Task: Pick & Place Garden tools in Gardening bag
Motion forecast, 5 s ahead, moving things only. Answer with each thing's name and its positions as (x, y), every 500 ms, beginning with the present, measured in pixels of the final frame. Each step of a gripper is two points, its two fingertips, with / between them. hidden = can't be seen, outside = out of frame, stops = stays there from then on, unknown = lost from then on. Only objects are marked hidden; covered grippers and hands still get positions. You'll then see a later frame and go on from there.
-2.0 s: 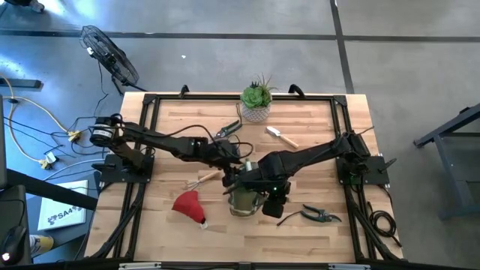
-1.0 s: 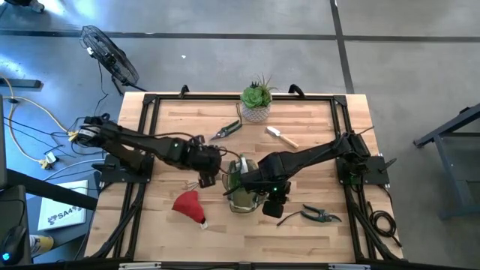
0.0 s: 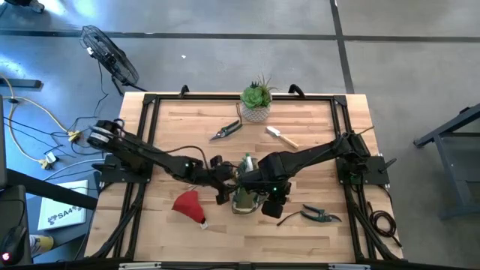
green gardening bag: (246, 189) (248, 191) (250, 193) (254, 196) (257, 200) (259, 203) stops
green spray bottle with white nozzle: (246, 183) (248, 185) (250, 187) (254, 190) (258, 193) stops
robot's left gripper: (235, 177)/(236, 186) (251, 181)/(252, 190) (251, 179)/(252, 188) (253, 181)/(254, 190) (253, 184)/(253, 193) (253, 187)/(254, 196) (253, 187)/(254, 196) (253, 187)/(254, 196) (253, 187)/(253, 196) stops
robot's right gripper: (281, 201)/(282, 198) (284, 207)/(285, 204) (282, 204)/(283, 201) (284, 209)/(286, 206) (289, 214)/(291, 211) (292, 214)/(294, 211) (287, 212)/(289, 208) (278, 213)/(280, 210) (272, 215)/(273, 211) (270, 217)/(272, 212) (269, 219)/(273, 211)

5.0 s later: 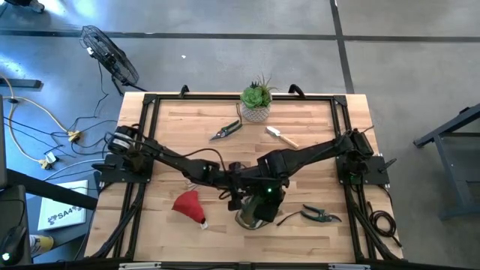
red cloth with white tag: (190, 206) (190, 206) (190, 206) (190, 206) (190, 206) (192, 206) (197, 206) (205, 203) (222, 197) (249, 200) (258, 202)
robot's left gripper: (249, 186)/(250, 195) (237, 166)/(239, 175) (211, 180)/(211, 189) (195, 202)/(192, 212) (194, 201)/(190, 210) (204, 200)/(201, 208) (204, 200)/(201, 208) (205, 205)/(205, 205) (224, 189)/(224, 189) (259, 200)/(259, 200) (259, 195)/(259, 195)
robot's right gripper: (269, 219)/(273, 211) (271, 220)/(273, 212) (276, 211)/(276, 198) (276, 208)/(277, 196) (273, 214)/(274, 202) (273, 214)/(273, 203) (273, 214)/(273, 203) (273, 216)/(274, 204) (277, 217)/(278, 205) (286, 221)/(288, 209) (288, 222)/(289, 210)

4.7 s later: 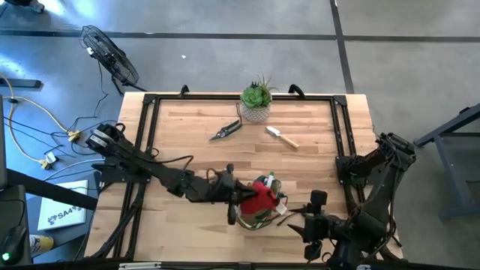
green gardening bag: (259, 204) (260, 204) (260, 204) (259, 201) (255, 199) (254, 199) (252, 198) (250, 195) stops
red cloth with white tag: (258, 199) (257, 204) (256, 208) (254, 204) (251, 199) (249, 197) (246, 197) stops
robot's left gripper: (259, 192)/(260, 192) (260, 197)/(260, 197) (259, 202)/(259, 202) (255, 197)/(255, 198) (248, 189)/(248, 189) (248, 189)/(248, 190) (244, 189)/(245, 190) (242, 187)/(243, 192) (241, 175)/(243, 186) (231, 166)/(232, 178) (222, 165)/(223, 177)
robot's right gripper: (288, 223)/(290, 211) (287, 221)/(289, 209) (285, 218)/(287, 206) (285, 219)/(288, 207) (286, 218)/(288, 206) (286, 218)/(288, 206) (286, 218)/(288, 206) (286, 218)/(288, 206) (286, 218)/(288, 206) (308, 206)/(312, 196) (315, 222)/(319, 212)

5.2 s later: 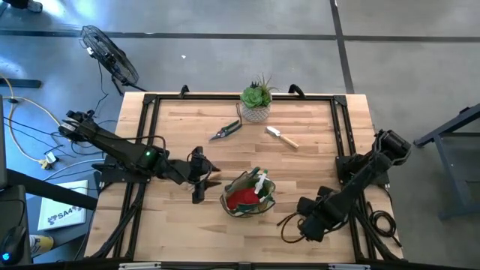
green pruning shears with open handles: (320, 215) (320, 215) (320, 215) (318, 211) (309, 200) (299, 190) (292, 185) (283, 179) (275, 181) (270, 177) (266, 173)
robot's left gripper: (221, 171)/(222, 183) (216, 176)/(217, 187) (215, 175)/(216, 186) (202, 183)/(203, 193) (203, 193)/(203, 204) (203, 196)/(203, 207) (206, 196)/(205, 207) (210, 196)/(209, 207) stops
robot's right gripper: (315, 220)/(318, 211) (309, 218)/(311, 209) (307, 216)/(310, 209) (307, 212)/(308, 210) (297, 202)/(298, 201) (294, 195)/(294, 194) (292, 196)/(291, 194) (287, 182)/(286, 180) (278, 188)/(277, 186) (270, 184)/(270, 182) (266, 177)/(265, 175)

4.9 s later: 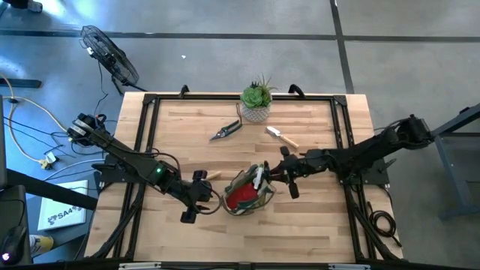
green pruning shears with open handles: (266, 173) (265, 174) (264, 182) stops
robot's left gripper: (212, 198)/(210, 209) (212, 198)/(210, 209) (213, 198)/(210, 209) (213, 198)/(210, 209) (212, 198)/(210, 209) (212, 198)/(209, 209) (212, 198)/(209, 209) (212, 198)/(209, 209) (205, 194)/(205, 204) (198, 167)/(202, 177) (205, 169)/(206, 179)
robot's right gripper: (266, 177)/(265, 175) (266, 179)/(265, 177) (265, 186)/(264, 184) (264, 183)/(263, 180) (265, 187)/(264, 184) (264, 186)/(263, 181) (266, 189)/(263, 179) (270, 187)/(266, 176) (286, 194)/(279, 183) (291, 203)/(283, 192) (292, 207)/(284, 197)

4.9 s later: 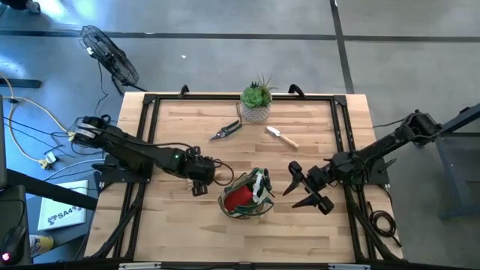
green pruning shears with open handles: (265, 181) (265, 181) (265, 181) (265, 181) (265, 181) (265, 181) (265, 181) (265, 181) (265, 181) (266, 184) (268, 191)
robot's left gripper: (205, 167)/(207, 177) (204, 174)/(205, 183) (205, 168)/(207, 178) (210, 151)/(211, 161) (229, 126)/(232, 135) (234, 126)/(237, 135) (233, 123)/(237, 132) (233, 125)/(235, 133) (234, 128)/(236, 136) (231, 130)/(231, 132) (223, 126)/(224, 128)
robot's right gripper: (292, 206)/(284, 196) (284, 192)/(280, 182) (283, 179)/(282, 169) (281, 177)/(280, 168) (279, 178)/(278, 170) (274, 183)/(274, 174) (274, 183)/(272, 175) (272, 177)/(271, 169) (269, 178)/(269, 170) (268, 181)/(267, 174) (277, 201)/(272, 192)

